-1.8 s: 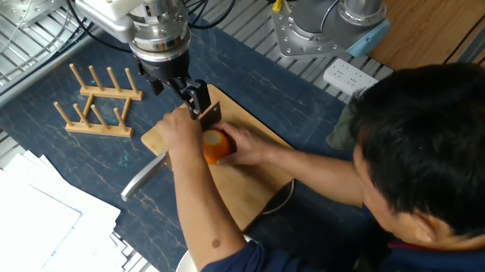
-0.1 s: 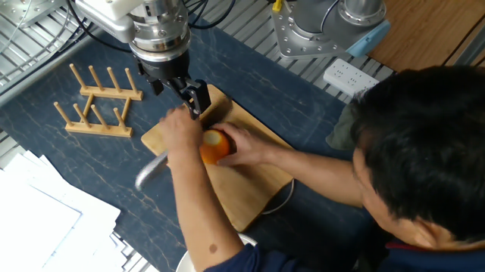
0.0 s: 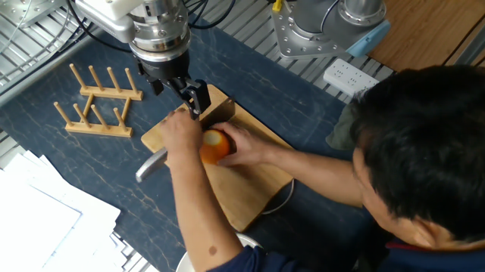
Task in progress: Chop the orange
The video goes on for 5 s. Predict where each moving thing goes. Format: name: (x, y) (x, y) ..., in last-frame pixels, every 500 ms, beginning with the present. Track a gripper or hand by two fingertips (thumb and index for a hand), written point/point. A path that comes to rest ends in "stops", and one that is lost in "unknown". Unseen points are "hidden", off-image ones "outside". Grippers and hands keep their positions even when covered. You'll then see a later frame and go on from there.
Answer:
steel cleaver: (189, 138) (181, 137) (185, 139) (183, 139) (184, 143) (186, 141) (178, 143) (132, 124) (109, 111) stops
hand on the left: (198, 127)/(186, 111) (193, 126)/(183, 110) (194, 130)/(184, 114) (191, 131)/(180, 115) (191, 139)/(182, 125) (192, 139)/(183, 125) (177, 150)/(164, 139) (133, 136)/(117, 124) (109, 124)/(93, 111) (109, 129)/(91, 118) (121, 128)/(101, 123)
gripper: (195, 112)/(162, 91) (195, 112)/(162, 91) (195, 112)/(162, 91) (176, 105)/(175, 105) (174, 105)/(174, 105) stops

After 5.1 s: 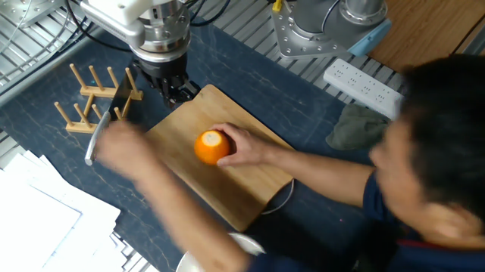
hand on the left: (127, 125)/(107, 125) (139, 123)/(117, 125) (131, 123)/(115, 127) (155, 142)/(135, 145) (221, 183)/(196, 181) (257, 201)/(229, 203) (268, 206)/(242, 211) (268, 207)/(242, 210) (271, 204)/(247, 208) (303, 208)/(285, 213) (312, 233)/(301, 236)
hand on the right: (217, 162)/(210, 128) (219, 162)/(210, 128) (218, 165)/(210, 128) (220, 162)/(211, 126) (245, 113)/(242, 95) (250, 111)/(247, 102) (247, 117)/(244, 111) (246, 116)/(241, 110) (322, 118)/(313, 99) (350, 148)/(344, 127) (353, 146)/(349, 129)
gripper: (172, 102)/(171, 102) (162, 98)/(161, 97) (164, 98)/(164, 98) (178, 112)/(177, 112) (184, 115)/(184, 115) (188, 103)/(188, 103) (184, 100)/(183, 99) (177, 99)/(177, 99) (168, 99)/(166, 98) (148, 92)/(143, 90) (144, 90)/(143, 90)

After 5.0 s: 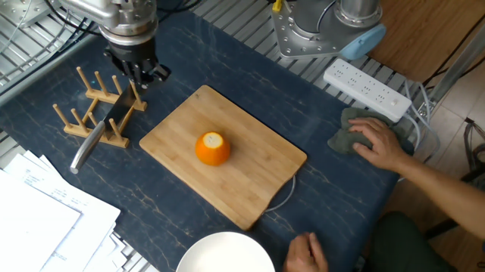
gripper: (144, 90)/(143, 90) (150, 93)/(134, 86) (135, 91)/(119, 86) (125, 97)/(110, 92) (124, 101)/(109, 97) (125, 106)/(112, 102) stops

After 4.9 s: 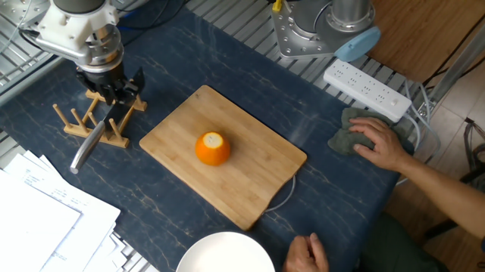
steel cleaver: (111, 117) (111, 117) (110, 115) (108, 111) (105, 99) (104, 92) (105, 87) (105, 82) (113, 86) (137, 94) (153, 101)
gripper: (123, 107)/(112, 103) (122, 106)/(112, 103) (117, 104)/(116, 104) (115, 101)/(115, 101) (113, 83)/(112, 82) (123, 64)/(123, 64) (128, 58)/(127, 58) (116, 64)/(116, 64) (125, 70)/(125, 69) (153, 79)/(152, 79) (168, 86)/(167, 85)

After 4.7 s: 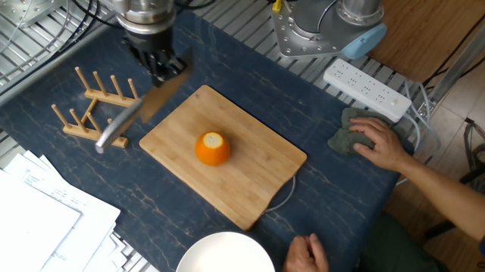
steel cleaver: (151, 99) (155, 102) (159, 105) (164, 108) (182, 119) (193, 125) (202, 128) (203, 132) (200, 138) (198, 140) (196, 141)
hand on the left: (313, 233)/(301, 237) (313, 233)/(301, 237) (313, 233)/(301, 237) (313, 233)/(301, 237) (313, 233)/(301, 237) (313, 233)/(301, 237) (313, 233)/(301, 237) (313, 234)/(301, 237) (316, 235)/(299, 236) (331, 242)/(292, 228) (346, 248)/(284, 220)
gripper: (161, 82)/(161, 82) (167, 86)/(166, 86) (164, 89)/(163, 89) (172, 90)/(172, 90) (191, 101)/(191, 101) (204, 109)/(204, 109) (211, 111)/(210, 111) (214, 114)/(213, 114) (208, 122)/(207, 122) (205, 125)/(205, 124) (205, 125)/(204, 125)

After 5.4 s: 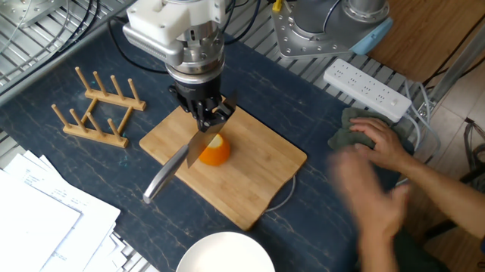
steel cleaver: (197, 142) (198, 141) (199, 139) (200, 139) (202, 141) (200, 142) (199, 143) (196, 142) (181, 137) (178, 133) (178, 129)
orange: (213, 149) (213, 149) (213, 149) (213, 149) (214, 150) (213, 151) (213, 151) (210, 150) (201, 146) stops
hand on the left: (406, 187)/(351, 149) (376, 208)/(330, 176) (325, 221)/(322, 216) (329, 218)/(325, 215) (329, 218)/(326, 215) (329, 217)/(326, 214) (330, 217)/(327, 214) (330, 217)/(327, 214) stops
hand on the right: (354, 146)/(349, 128) (354, 146)/(349, 128) (354, 146)/(349, 128) (354, 146)/(349, 128) (354, 146)/(349, 128) (354, 146)/(349, 128) (353, 146)/(349, 127) (353, 146)/(349, 127) (353, 146)/(349, 127) (348, 151)/(345, 131) (343, 158)/(339, 135)
gripper: (206, 127)/(205, 126) (207, 126)/(206, 126) (208, 124)/(208, 123) (209, 122)/(209, 122) (210, 124)/(209, 124) (209, 124)/(208, 124) (205, 124)/(205, 124) (195, 121)/(194, 121) (191, 122)/(190, 121) (195, 120)/(194, 120) (195, 119)/(194, 119)

